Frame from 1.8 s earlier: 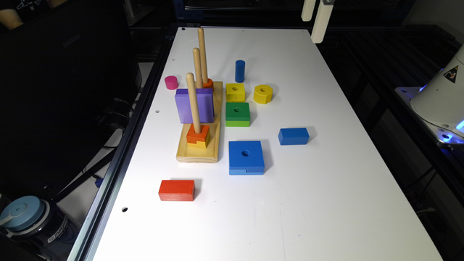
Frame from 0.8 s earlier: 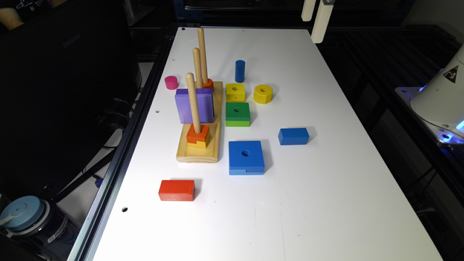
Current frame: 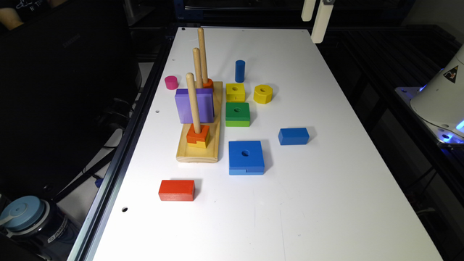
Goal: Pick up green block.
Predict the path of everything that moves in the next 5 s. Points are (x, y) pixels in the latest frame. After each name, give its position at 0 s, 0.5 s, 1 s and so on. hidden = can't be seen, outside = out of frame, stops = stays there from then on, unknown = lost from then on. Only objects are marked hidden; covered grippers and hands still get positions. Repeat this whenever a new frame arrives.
gripper: (310, 22) (308, 19) (291, 21) (271, 22) (240, 29) (237, 31) (238, 36) (237, 48) (235, 62) (234, 74) (234, 80)

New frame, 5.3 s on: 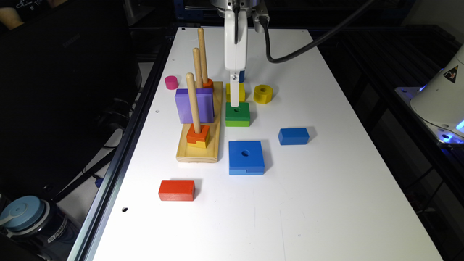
gripper: (233, 86) (233, 86) (234, 92) (233, 99) (233, 104) (232, 109) (232, 114) stops

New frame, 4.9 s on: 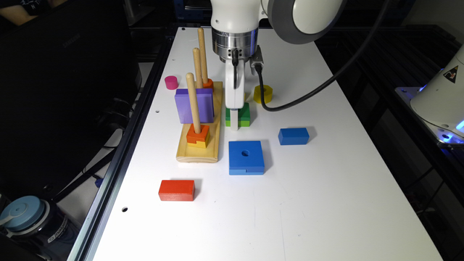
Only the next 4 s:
green square block: (237, 115) (237, 114) (236, 110) (236, 102) (238, 93) (239, 81) (240, 67) (242, 53) (244, 42)
gripper: (232, 114) (232, 114) (232, 113) (233, 99) (232, 88) (233, 80) (235, 61) (239, 43) (238, 41)

